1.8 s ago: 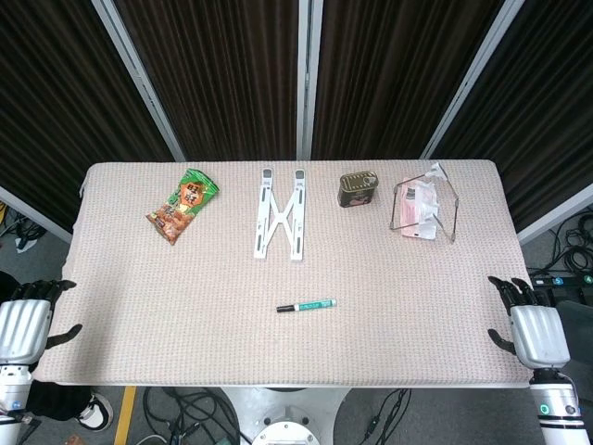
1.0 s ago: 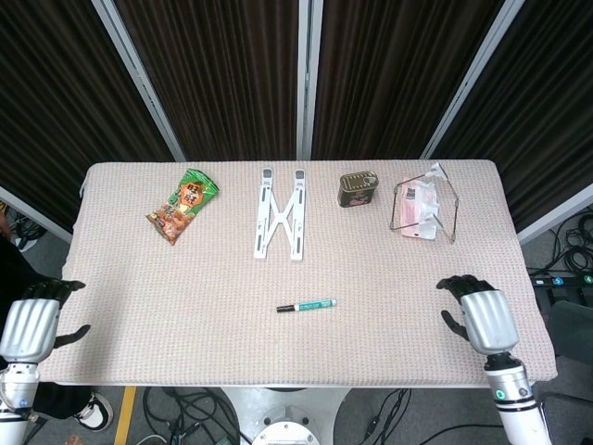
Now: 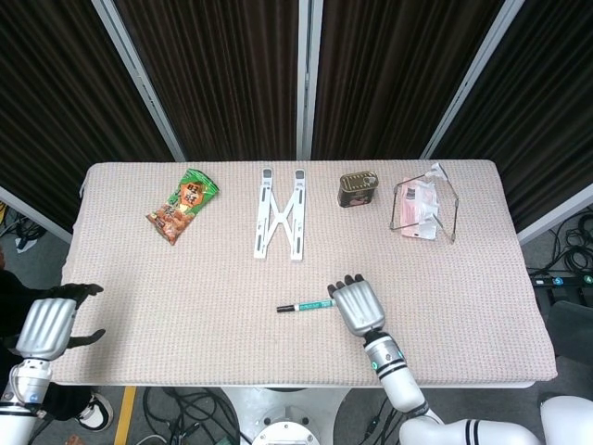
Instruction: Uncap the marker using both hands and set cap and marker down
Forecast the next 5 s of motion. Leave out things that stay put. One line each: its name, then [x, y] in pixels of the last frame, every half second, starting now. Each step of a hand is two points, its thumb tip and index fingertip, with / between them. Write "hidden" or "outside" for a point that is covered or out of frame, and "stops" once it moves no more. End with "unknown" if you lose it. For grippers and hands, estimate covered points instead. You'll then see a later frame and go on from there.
green and white marker: [309, 306] [309, 306] [309, 306] [310, 307] [315, 298] [316, 268] [309, 245] [291, 239] [272, 239] [268, 237] [265, 238]
black marker cap: [285, 309] [285, 309] [285, 309] [287, 312] [292, 304] [293, 271] [284, 246] [265, 239] [247, 240] [243, 239] [239, 241]
left robot hand: [105, 331]/[103, 289] [105, 332]/[103, 290] [104, 333]/[103, 291] [103, 334]/[102, 293] [109, 331]/[108, 290] [132, 306]/[133, 265] [162, 276]/[163, 235] [180, 256]/[180, 217] [191, 245]/[189, 210] [204, 245]/[201, 216] [216, 248]/[213, 222]
right robot hand: [337, 305]/[331, 292] [328, 306]/[320, 291] [322, 308]/[313, 292] [321, 308]/[313, 293] [328, 297]/[320, 281] [333, 269]/[326, 254] [325, 248]/[319, 232] [307, 241]/[301, 225] [287, 241]/[281, 225] [281, 239]/[276, 224] [277, 240]/[271, 225]

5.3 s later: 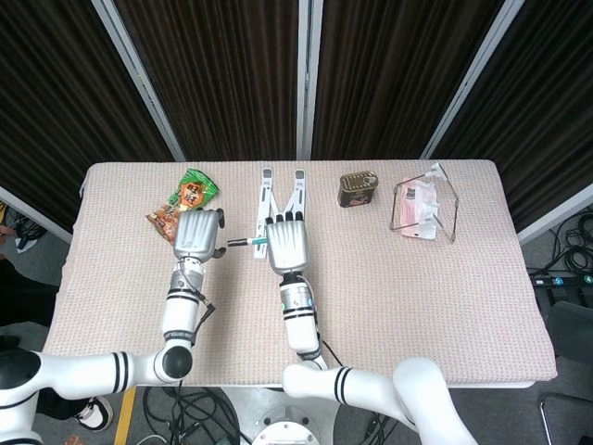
green and white marker: [263, 240] [264, 240] [264, 240] [265, 241] [265, 241] [280, 239] [311, 241] [355, 265] [350, 279] [347, 275] [347, 275]
black marker cap: [237, 243] [238, 243] [238, 243] [239, 243] [239, 243] [225, 244] [206, 249] [201, 264] [209, 280] stops
left robot hand: [224, 249]/[222, 226] [231, 250]/[228, 233] [234, 250]/[231, 238] [234, 248]/[232, 240] [234, 246]/[232, 240] [221, 248]/[219, 242] [202, 253]/[199, 247] [194, 269]/[192, 256] [193, 290]/[192, 250] [160, 286]/[154, 241] [99, 332]/[87, 287]
right robot hand: [274, 242]/[269, 227] [274, 242]/[270, 227] [274, 242]/[269, 227] [274, 243]/[269, 228] [274, 243]/[270, 228] [289, 241]/[285, 226] [322, 244]/[317, 229] [369, 270]/[363, 255] [370, 290]/[363, 260] [397, 291]/[391, 251] [462, 345]/[462, 290]

